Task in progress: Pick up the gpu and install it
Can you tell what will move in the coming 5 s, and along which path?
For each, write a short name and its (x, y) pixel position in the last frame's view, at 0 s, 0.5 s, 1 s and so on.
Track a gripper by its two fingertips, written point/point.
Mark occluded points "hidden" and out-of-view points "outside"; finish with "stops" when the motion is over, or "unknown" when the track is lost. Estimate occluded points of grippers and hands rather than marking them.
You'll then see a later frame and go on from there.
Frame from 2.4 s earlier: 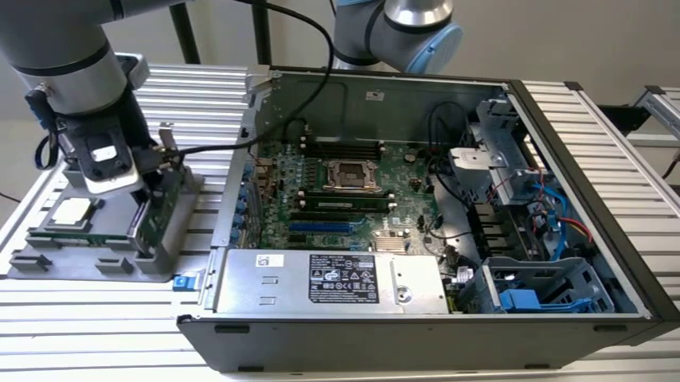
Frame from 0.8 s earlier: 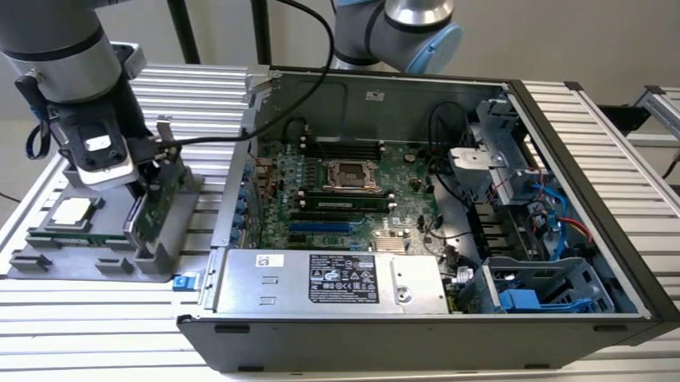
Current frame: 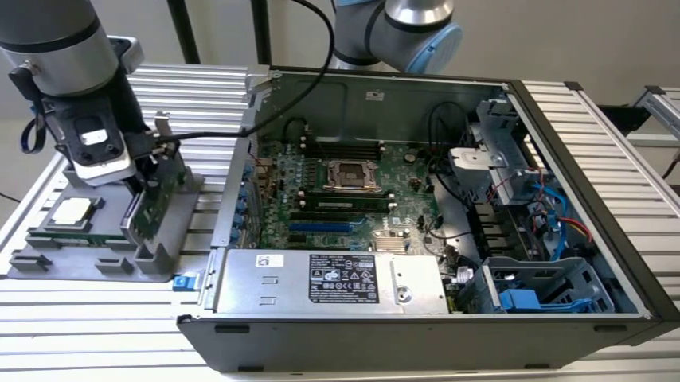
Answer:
green graphics card: (152, 193) (151, 191) (150, 189) (149, 187) (148, 185) (147, 183) (145, 181) (145, 179) (144, 176) stops
gripper: (147, 195)/(147, 195) (146, 193)/(146, 193) (145, 191)/(145, 191) (144, 189)/(144, 189) (143, 187)/(143, 187) (142, 185)/(142, 185) (141, 183)/(141, 183) (140, 181)/(140, 181) (139, 179)/(139, 179) stops

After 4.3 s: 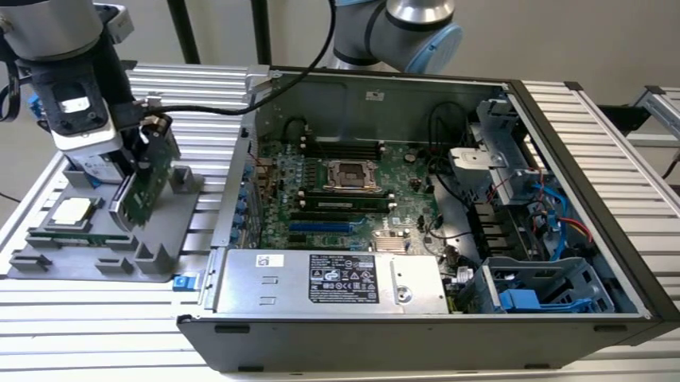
green graphics card: (143, 175) (142, 173) (141, 171) (140, 169) (139, 166) (138, 164) (137, 163) (135, 161) (135, 159) stops
gripper: (138, 178)/(138, 178) (137, 176)/(137, 176) (136, 174)/(136, 174) (135, 172)/(135, 172) (134, 169)/(134, 169) (132, 167)/(132, 167) (131, 165)/(131, 165) (130, 162)/(130, 162) (129, 160)/(129, 160) stops

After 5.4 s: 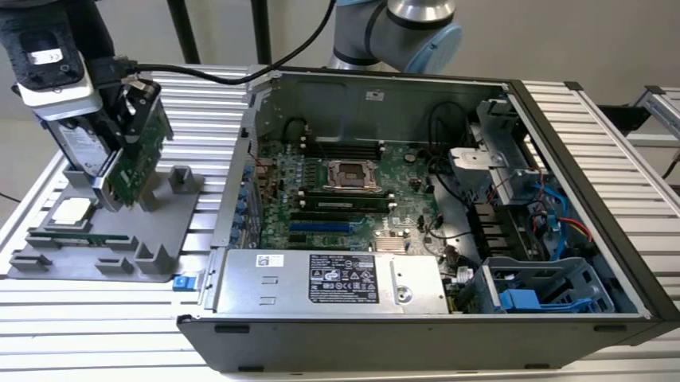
green graphics card: (132, 153) (131, 151) (129, 149) (129, 147) (128, 145) (127, 143) (126, 141) (126, 139) stops
gripper: (126, 155)/(126, 155) (125, 153)/(125, 153) (124, 151)/(124, 151) (123, 149)/(123, 149) (122, 147)/(122, 147) (121, 145)/(121, 145) (120, 143)/(120, 143) (119, 141)/(119, 141) stops

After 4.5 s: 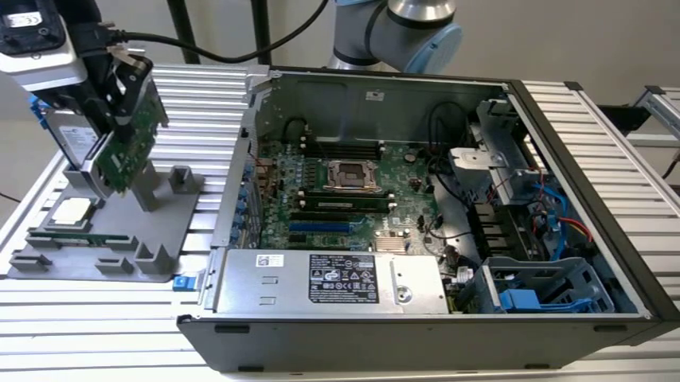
green graphics card: (124, 136) (124, 135) (123, 135) (123, 134) (122, 132) (120, 131) (119, 128) (117, 126) (116, 123) (115, 121) (113, 118)
gripper: (117, 138)/(117, 138) (117, 137)/(117, 137) (117, 136)/(117, 136) (116, 136)/(116, 136) (116, 135)/(116, 135) (115, 132)/(115, 132) (113, 129)/(113, 129) (111, 124)/(111, 124) (109, 121)/(109, 121) (107, 118)/(107, 118) (106, 115)/(106, 115)

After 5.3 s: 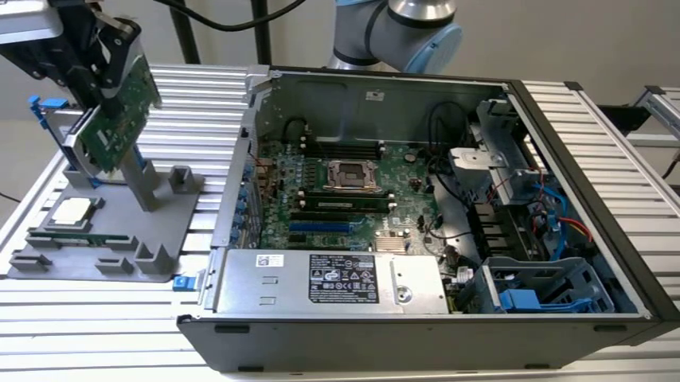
green graphics card: (113, 117) (111, 114) (110, 112) (108, 110) (107, 107) (105, 104) (104, 102) (103, 101) (105, 101) stops
gripper: (105, 114)/(105, 114) (104, 111)/(104, 111) (103, 109)/(103, 109) (101, 106)/(101, 106) (100, 103)/(100, 103) (98, 99)/(98, 99) (96, 96)/(96, 96) (95, 95)/(95, 95) (96, 94)/(96, 94) (99, 95)/(99, 95) (102, 95)/(102, 95)

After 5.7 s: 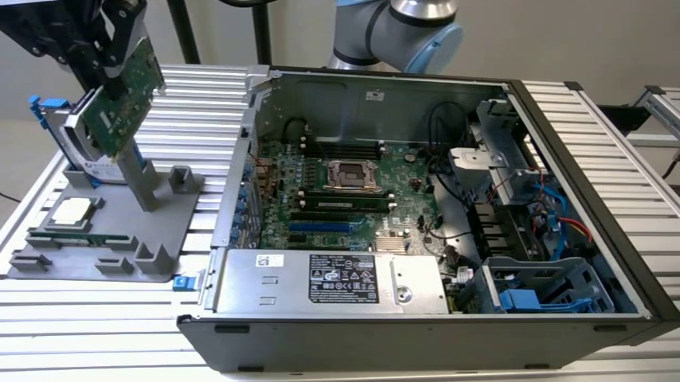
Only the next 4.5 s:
green graphics card: (113, 101) (117, 101) (121, 102) (125, 102) (129, 102) (133, 103) (137, 103) (141, 104) (144, 104) (148, 104)
gripper: (108, 95)/(108, 95) (112, 95)/(112, 95) (116, 95)/(116, 95) (120, 95)/(120, 95) (124, 95)/(124, 95) (128, 95)/(128, 95) (133, 96)/(133, 96) (137, 96)/(137, 96) (141, 96)/(141, 96) (145, 96)/(145, 96)

